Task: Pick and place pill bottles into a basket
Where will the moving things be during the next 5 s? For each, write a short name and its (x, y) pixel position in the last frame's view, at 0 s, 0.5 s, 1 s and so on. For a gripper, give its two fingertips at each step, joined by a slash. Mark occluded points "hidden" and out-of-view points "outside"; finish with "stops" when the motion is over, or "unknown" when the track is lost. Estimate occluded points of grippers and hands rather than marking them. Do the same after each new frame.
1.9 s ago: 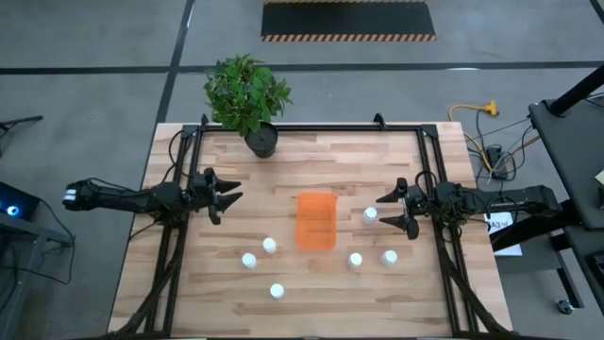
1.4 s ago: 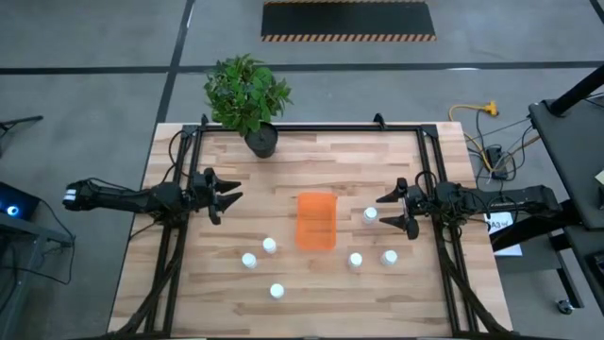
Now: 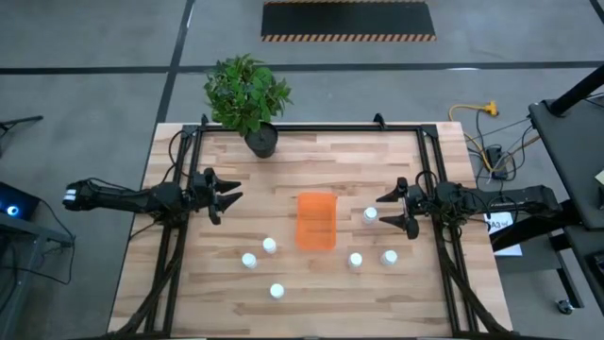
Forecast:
white pill bottle: (370, 216) (370, 216) (370, 216) (370, 216) (370, 216) (370, 216) (369, 216) (369, 216) (363, 215) (356, 209) (345, 205)
robot's right gripper: (379, 218)/(376, 201) (377, 212)/(376, 196) (378, 213)/(377, 196) (372, 214)/(373, 197) (370, 218)/(371, 200) (370, 219)/(371, 204) (369, 219)/(370, 206) (369, 220)/(369, 211) (364, 219)/(364, 211) (357, 213)/(357, 204) (339, 211)/(338, 202)

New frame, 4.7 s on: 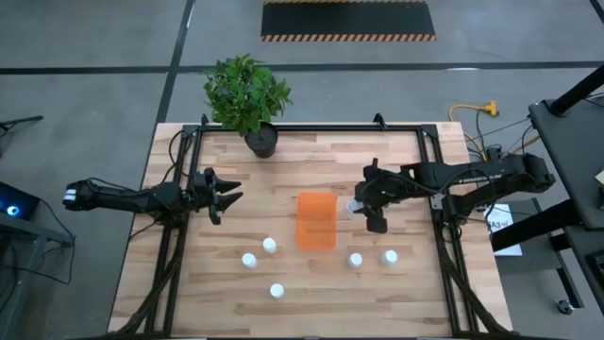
white pill bottle: (354, 207) (339, 204) (329, 204) stops
robot's right gripper: (354, 211)/(353, 202) (331, 209)/(330, 200) (330, 205)/(330, 196) (328, 210)/(327, 202) (328, 209)/(327, 200) (329, 210)/(328, 199) (336, 210)/(335, 199) (347, 243)/(344, 232) (353, 264)/(349, 252) stops

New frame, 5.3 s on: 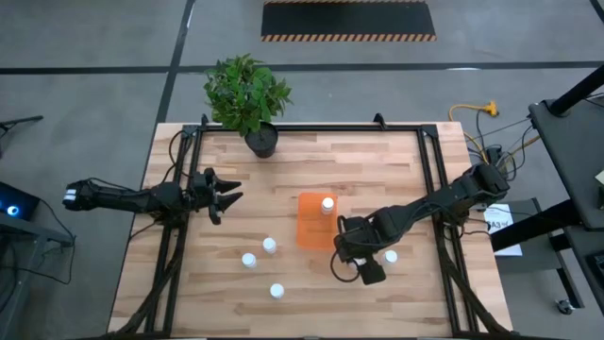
robot's right gripper: (358, 269)/(352, 250) (358, 271)/(352, 252) (357, 271)/(351, 254) (356, 266)/(352, 255) (356, 260)/(353, 251) (348, 246)/(345, 237) (339, 227)/(336, 218) (330, 223)/(327, 214) (327, 226)/(325, 217) stops

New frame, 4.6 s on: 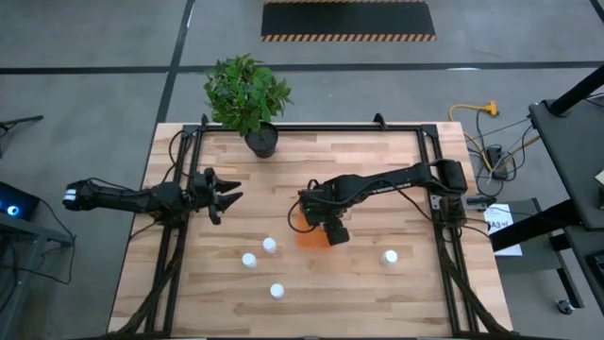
robot's right gripper: (326, 227)/(324, 218) (328, 228)/(325, 217) (330, 228)/(327, 214) (342, 232)/(340, 216) (354, 241)/(358, 226) (375, 251)/(376, 236) (393, 259)/(390, 244) (393, 263)/(389, 248) (390, 265)/(386, 250) stops

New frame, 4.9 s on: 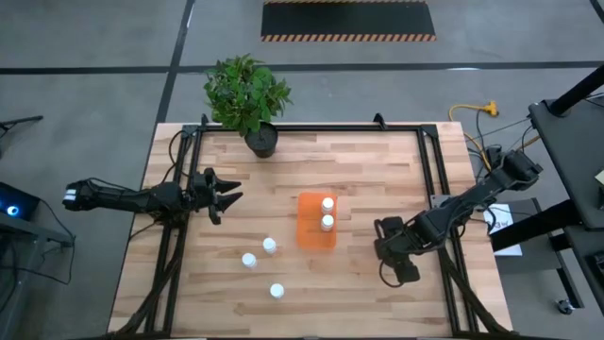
robot's right gripper: (391, 267)/(386, 247) (390, 266)/(386, 249) (389, 263)/(387, 253) (373, 256)/(371, 246) (349, 243)/(346, 233) (331, 241)/(328, 232) (330, 242)/(327, 233) (330, 244)/(326, 235) (331, 245)/(326, 233) (325, 245)/(321, 232) (303, 246)/(298, 233)

